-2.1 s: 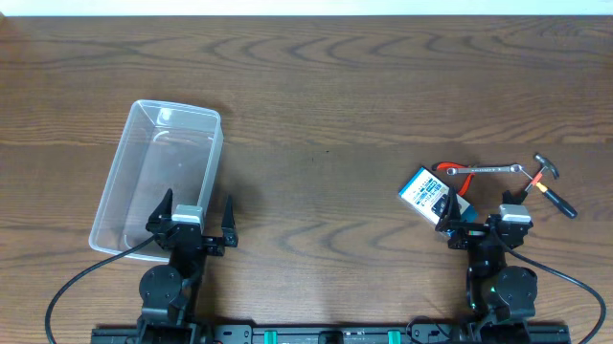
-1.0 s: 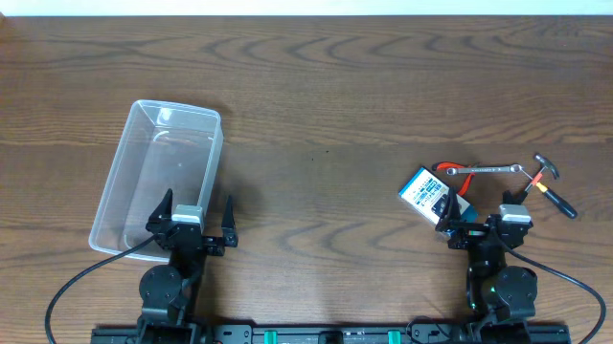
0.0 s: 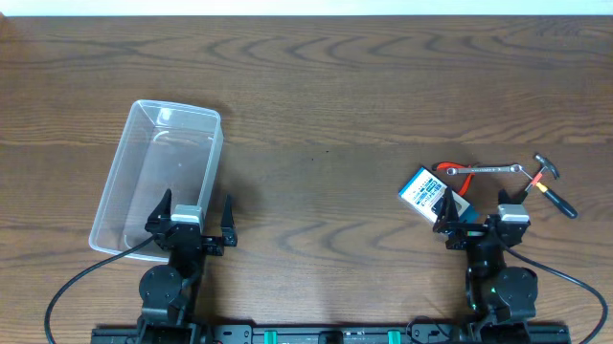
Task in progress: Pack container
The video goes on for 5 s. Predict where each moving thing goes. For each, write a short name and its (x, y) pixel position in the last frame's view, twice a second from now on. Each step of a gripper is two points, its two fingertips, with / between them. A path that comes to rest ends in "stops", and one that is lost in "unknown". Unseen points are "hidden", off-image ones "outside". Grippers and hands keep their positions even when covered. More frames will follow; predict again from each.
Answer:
clear plastic container: (158, 179) (158, 179) (158, 179) (158, 179) (170, 179) (213, 177) (244, 179) (248, 183) (248, 183) (241, 170) (237, 161)
robot's left gripper: (176, 192)/(227, 197) (155, 175)/(209, 170) (140, 129)/(198, 121) (149, 106)/(153, 104) (195, 136)/(195, 136) (287, 146)/(288, 146) (310, 183)/(311, 183) (194, 141)/(195, 141) (209, 173)/(210, 173) (193, 147)/(193, 147) (189, 154)/(190, 154)
robot's right gripper: (448, 188)/(498, 190) (444, 172)/(497, 169) (423, 144)/(473, 136) (425, 148)/(462, 141) stops

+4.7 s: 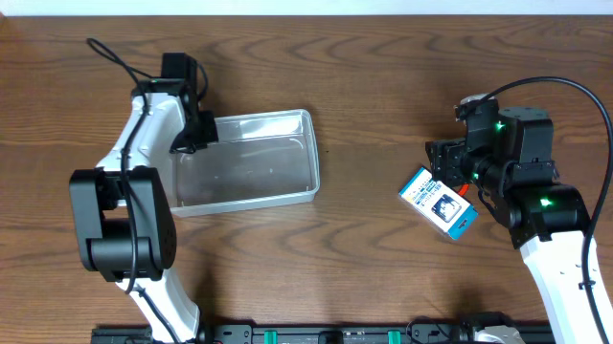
clear plastic container: (237, 161) (237, 161) (237, 161) (267, 159) (298, 157) (304, 157) stops
robot's left gripper: (199, 144)/(200, 144) (139, 143)/(140, 143) (121, 180)/(122, 179) (181, 161)/(182, 160) (220, 156)/(220, 156) (130, 160)/(176, 142) (84, 152)/(135, 126) stops
robot's right gripper: (427, 145)/(462, 139) (427, 145)/(462, 139) (427, 145)/(462, 139) (427, 145)/(462, 139) (426, 145)/(463, 139) (470, 143)/(523, 157) (533, 169)/(574, 205) (507, 181)/(544, 211) (509, 185)/(535, 204) (507, 187)/(530, 205) (513, 193)/(519, 198)

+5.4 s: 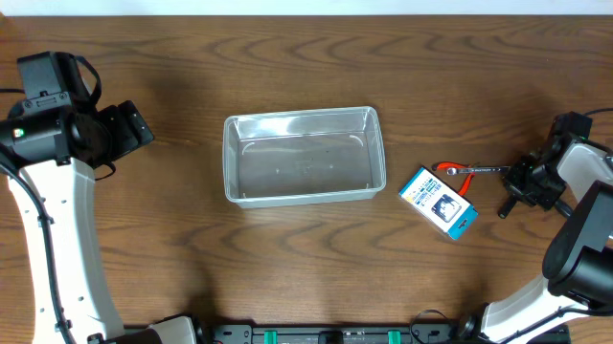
small hammer with orange and black handle: (527, 185) (533, 129) (397, 113) (333, 139) (312, 156) (312, 167) stops
robot's right gripper: (515, 194)/(519, 197) (514, 131)/(519, 133) (387, 122)/(391, 119) (327, 146)/(329, 142) (317, 168)/(319, 164) (325, 158)/(337, 139) (501, 103)/(530, 123) (498, 150)/(508, 178) (489, 158)/(498, 186) (492, 167)/(494, 173) (489, 168)/(490, 169)

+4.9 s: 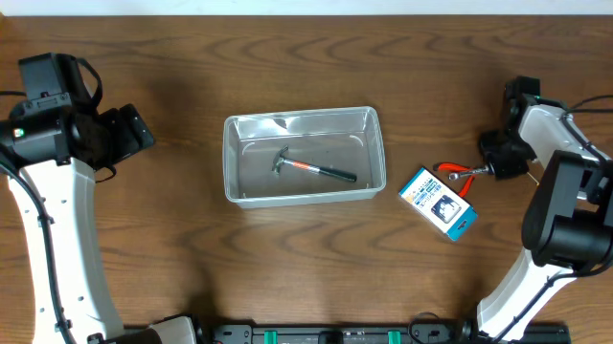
silver wrench: (487, 169) (475, 136) (418, 82) hidden (312, 178) (317, 182) stops
robot's right gripper: (491, 169)/(491, 170) (489, 117)/(490, 118) (360, 91)/(361, 90) (303, 139)/(303, 139) (302, 173)/(303, 162) (329, 111)/(340, 94) (504, 103)/(561, 117) (530, 143)/(586, 162) (488, 184)/(538, 182) (527, 186)/(564, 165) (549, 209)/(587, 194)

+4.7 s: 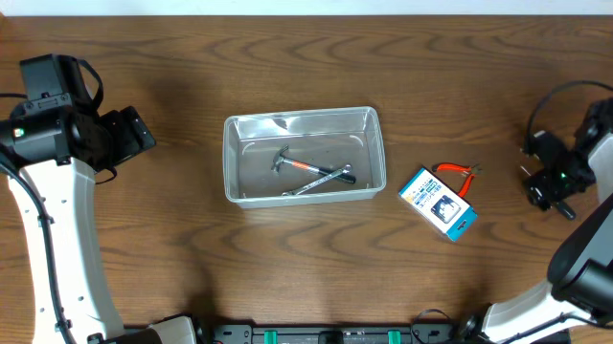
black and yellow screwdriver: (551, 195) (551, 195) (551, 195) (554, 194) (558, 193) (554, 185) (526, 111) (372, 100) (314, 145) (302, 171) (301, 177)
robot's right gripper: (534, 201)/(569, 183) (551, 209)/(589, 195) (533, 201)/(566, 187) (536, 198)/(557, 189) (559, 206)/(570, 202) (562, 204)/(568, 202) (530, 116)/(537, 114) (349, 102)/(352, 96) (316, 163)/(317, 157) (315, 184)/(320, 152) (431, 106)/(472, 65)

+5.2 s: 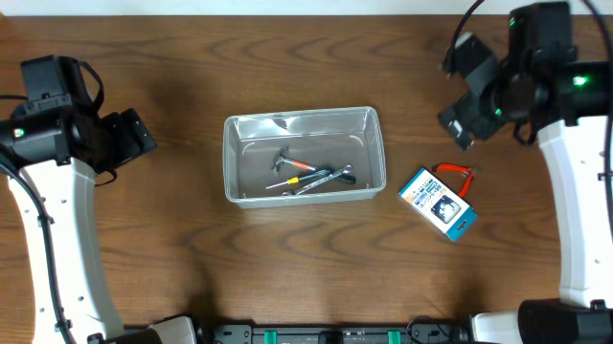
black and yellow screwdriver: (301, 178) (301, 178) (301, 178) (301, 178) (301, 178) (301, 178) (301, 178) (301, 178) (301, 178) (297, 181) (290, 184)
blue and white box: (438, 204) (438, 204) (438, 204) (438, 204) (439, 204) (441, 191) (443, 169) (362, 97) (299, 158) (302, 165) (298, 163)
robot's right gripper: (442, 126)/(485, 91) (442, 212)/(478, 177) (431, 215)/(459, 182) (425, 220)/(450, 189) (422, 216)/(448, 187) (425, 209)/(446, 189) (427, 163)/(452, 143) (338, 102)/(360, 70) (293, 166)/(301, 136) (288, 146)/(305, 104) (457, 87)/(514, 102)

